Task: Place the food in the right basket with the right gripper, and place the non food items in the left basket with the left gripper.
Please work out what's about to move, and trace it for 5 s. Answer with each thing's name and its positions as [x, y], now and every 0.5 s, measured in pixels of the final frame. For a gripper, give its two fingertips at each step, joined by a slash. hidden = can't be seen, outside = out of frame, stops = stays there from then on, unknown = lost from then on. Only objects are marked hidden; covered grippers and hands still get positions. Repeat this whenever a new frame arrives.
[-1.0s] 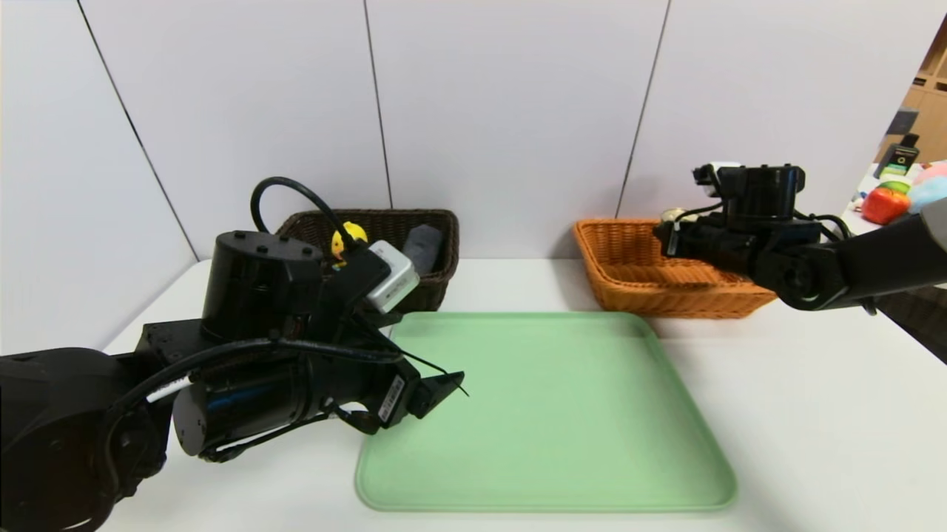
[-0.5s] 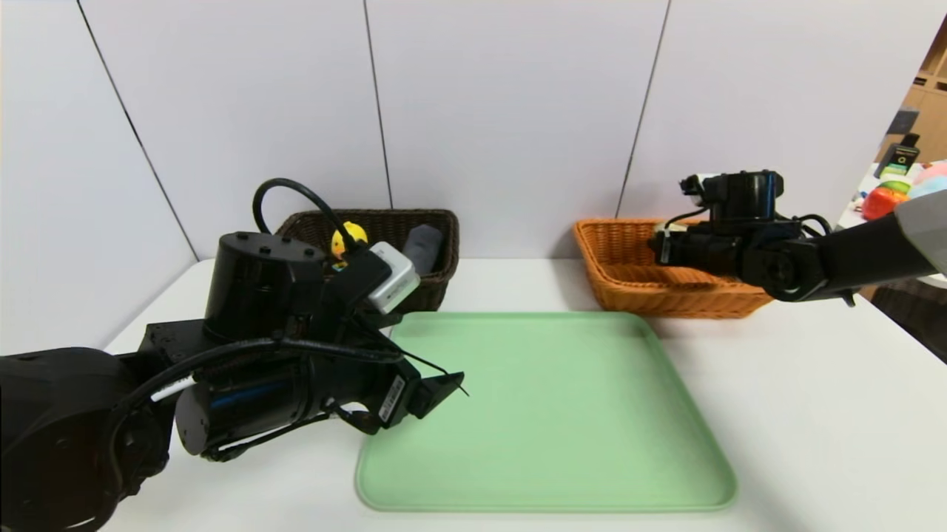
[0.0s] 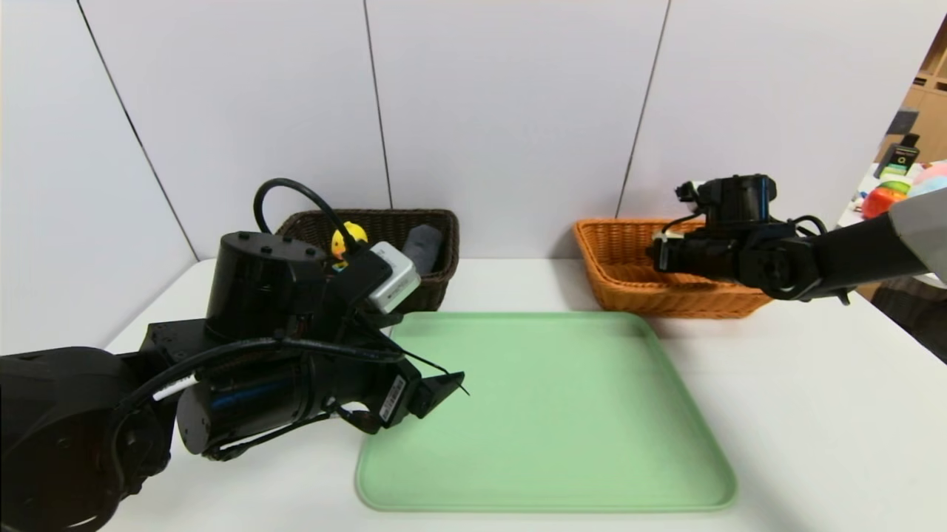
robot's left gripper: [401, 322]/[461, 374] [402, 321]/[461, 373] [399, 303]/[462, 352] [313, 251]/[387, 289] [183, 283]/[279, 315] [85, 345]/[194, 371] outside/[117, 414] outside/[79, 459] outside/[67, 531] outside outside/[29, 524]
robot's right gripper: [660, 248]/[692, 248] [653, 250]/[695, 250] [654, 236]/[707, 237] [686, 235]/[757, 235] [761, 290]/[853, 285] [889, 398]/outside outside outside outside outside outside

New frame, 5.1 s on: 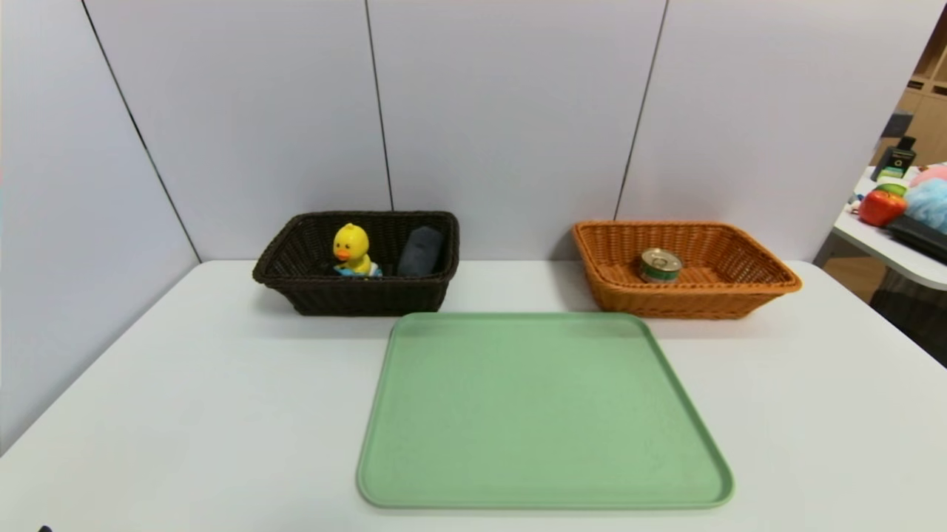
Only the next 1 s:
robot's left gripper: outside/[38, 530] outside outside

